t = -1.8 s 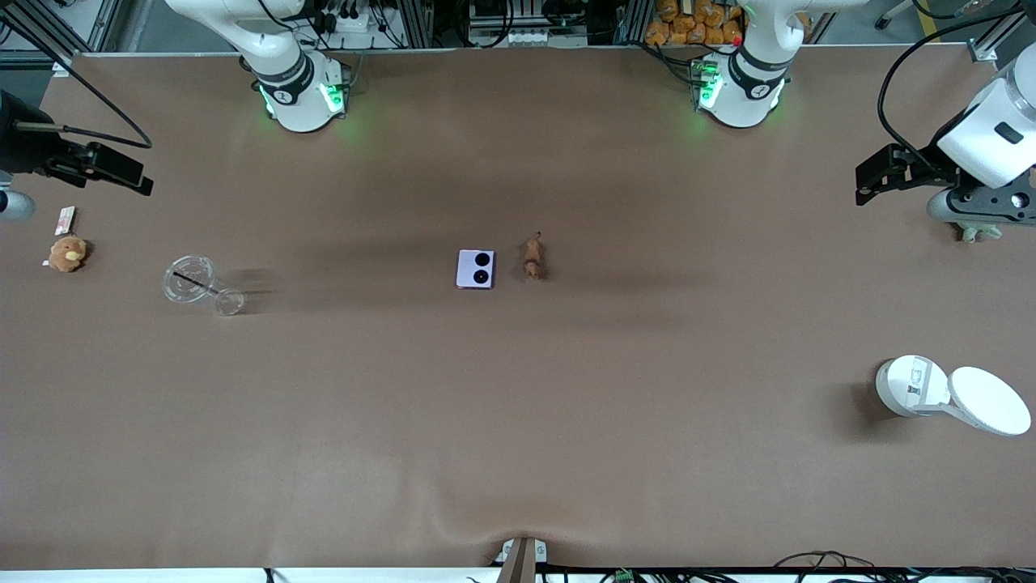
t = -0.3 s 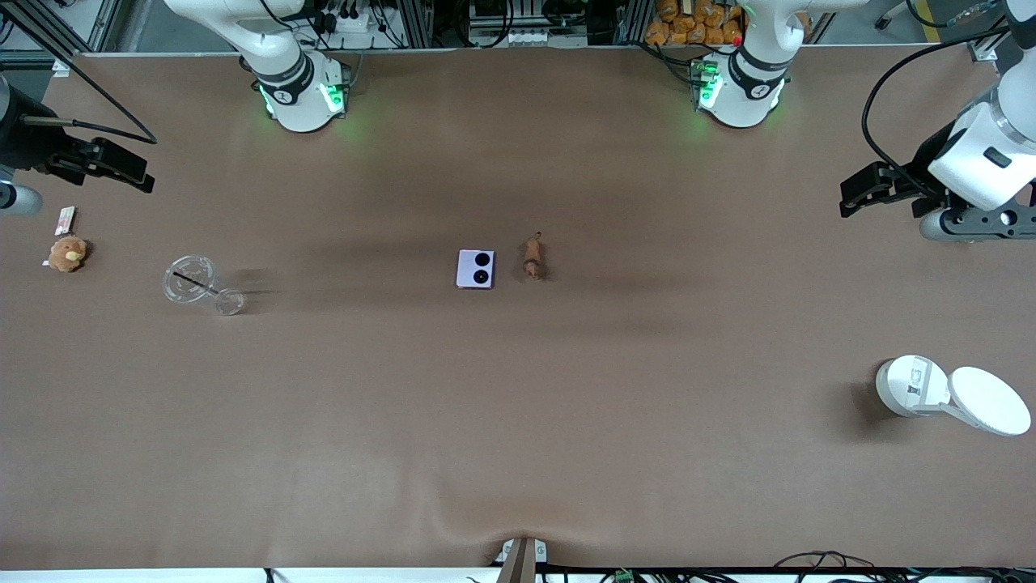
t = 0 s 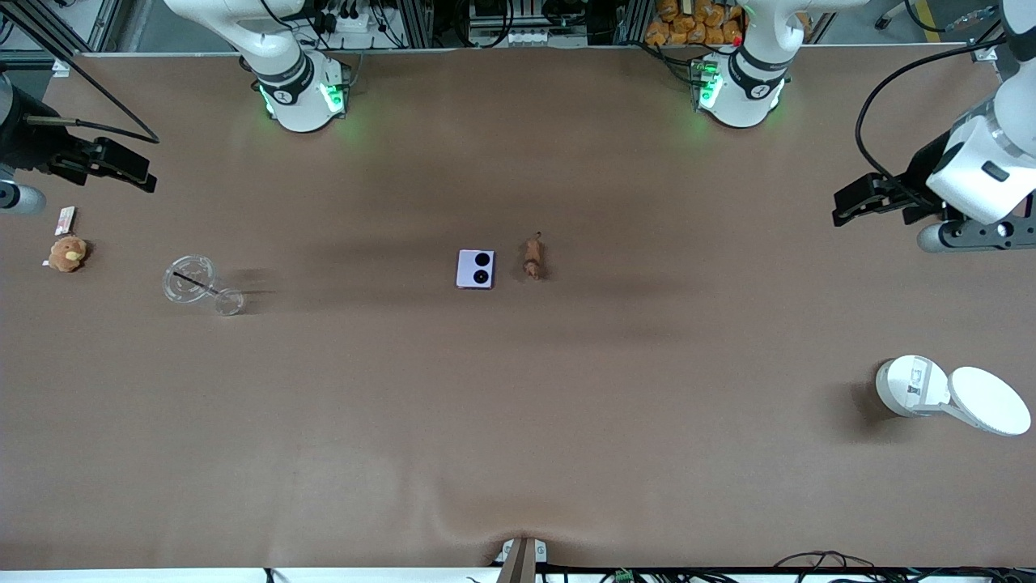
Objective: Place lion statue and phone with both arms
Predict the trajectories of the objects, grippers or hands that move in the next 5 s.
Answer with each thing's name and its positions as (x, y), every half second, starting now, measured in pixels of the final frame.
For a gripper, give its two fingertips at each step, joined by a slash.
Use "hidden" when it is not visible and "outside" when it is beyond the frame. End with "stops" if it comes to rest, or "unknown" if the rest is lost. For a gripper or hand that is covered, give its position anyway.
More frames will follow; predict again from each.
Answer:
robot's left gripper: (839, 222)/(903, 219) (820, 233)/(881, 225) (767, 252)/(824, 237) (677, 250)/(734, 239) (590, 240)/(645, 237) (554, 246)/(603, 244) (527, 256)/(571, 253) (518, 261)/(560, 258) (514, 261)/(553, 259) (525, 263)/(540, 262) (548, 289)/(566, 286)

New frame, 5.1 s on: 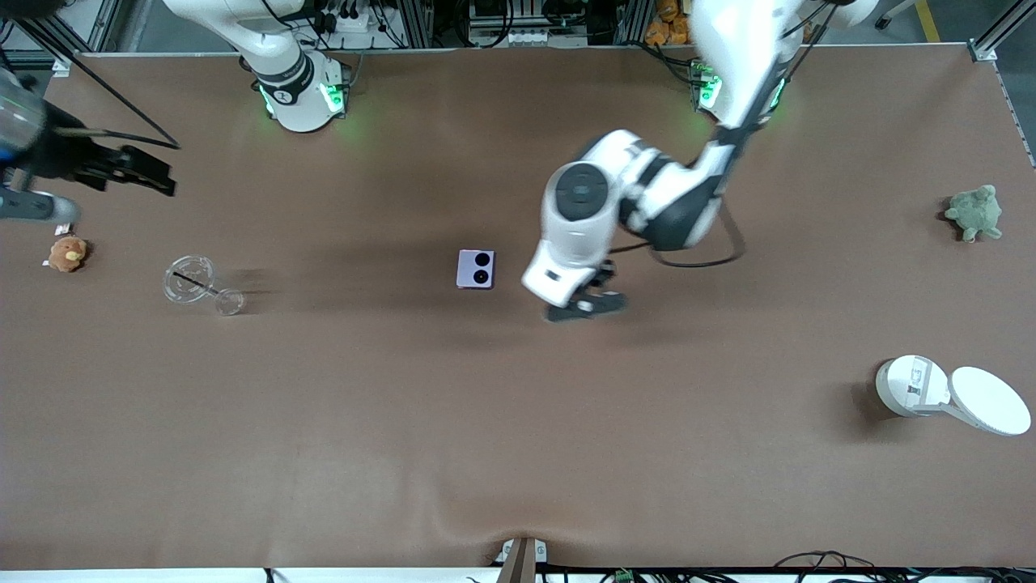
brown lion statue: hidden (673, 325) (782, 346) (840, 361) (818, 370) (809, 381) (832, 390) (839, 396) stops
lavender folded phone: (476, 269) (476, 269) (476, 269) (476, 269) (476, 269) (476, 269) (476, 269) (476, 269) (476, 269) (476, 269) (441, 271)
robot's left gripper: (559, 295)/(577, 291) (669, 339)/(687, 330) (833, 371)/(841, 354) (856, 385)/(858, 365) (822, 398)/(831, 382) (811, 395)/(829, 389) (821, 405)/(840, 405) (842, 406)/(861, 408) (831, 402)/(862, 405) (827, 403)/(878, 408) (835, 369)/(893, 375)
robot's right gripper: (111, 186)/(174, 191) (179, 225)/(241, 224) (241, 232)/(297, 231) (345, 248)/(395, 253) (403, 266)/(447, 269) (434, 274)/(476, 273) (442, 277)/(482, 277) (452, 270)/(492, 273) (454, 267)/(494, 271) (458, 267)/(494, 270) (445, 264)/(479, 268)

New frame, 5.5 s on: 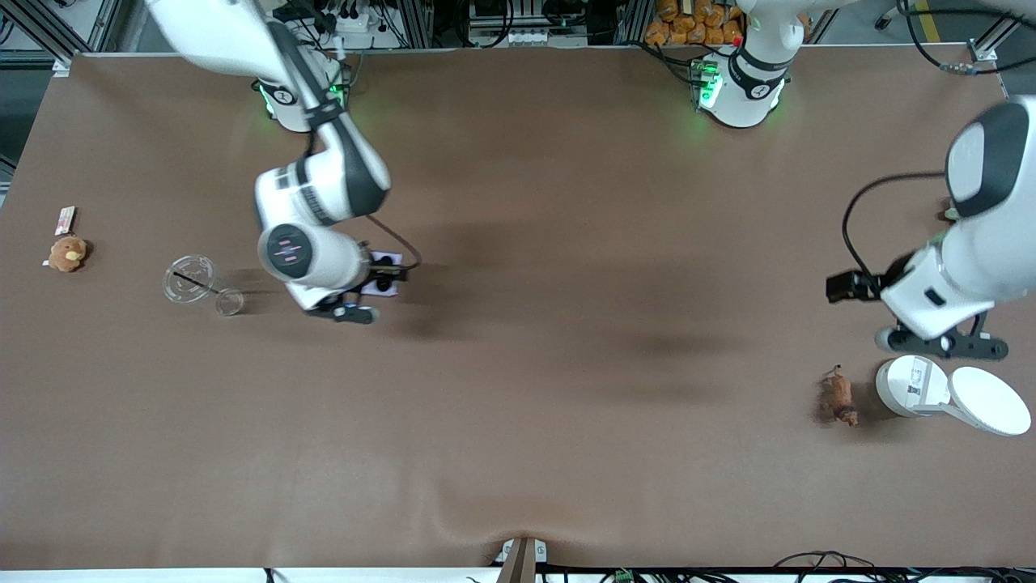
lavender folded phone: (382, 274) (339, 280) (297, 287) (280, 291) stops
robot's left gripper: (833, 299)/(896, 304) (826, 231)/(893, 233) (845, 198)/(915, 203) (863, 190)/(935, 197) (856, 180)/(929, 185) (854, 177)/(926, 183) (860, 177)/(933, 182) stops
robot's right gripper: (358, 270)/(395, 275) (300, 276)/(335, 277) (266, 283)/(300, 285) (266, 292)/(299, 294) (260, 287)/(300, 289) (214, 278)/(262, 275) (148, 248)/(207, 240) (75, 205)/(140, 198) (53, 146)/(118, 156) (73, 137)/(135, 147) (84, 140)/(147, 151)

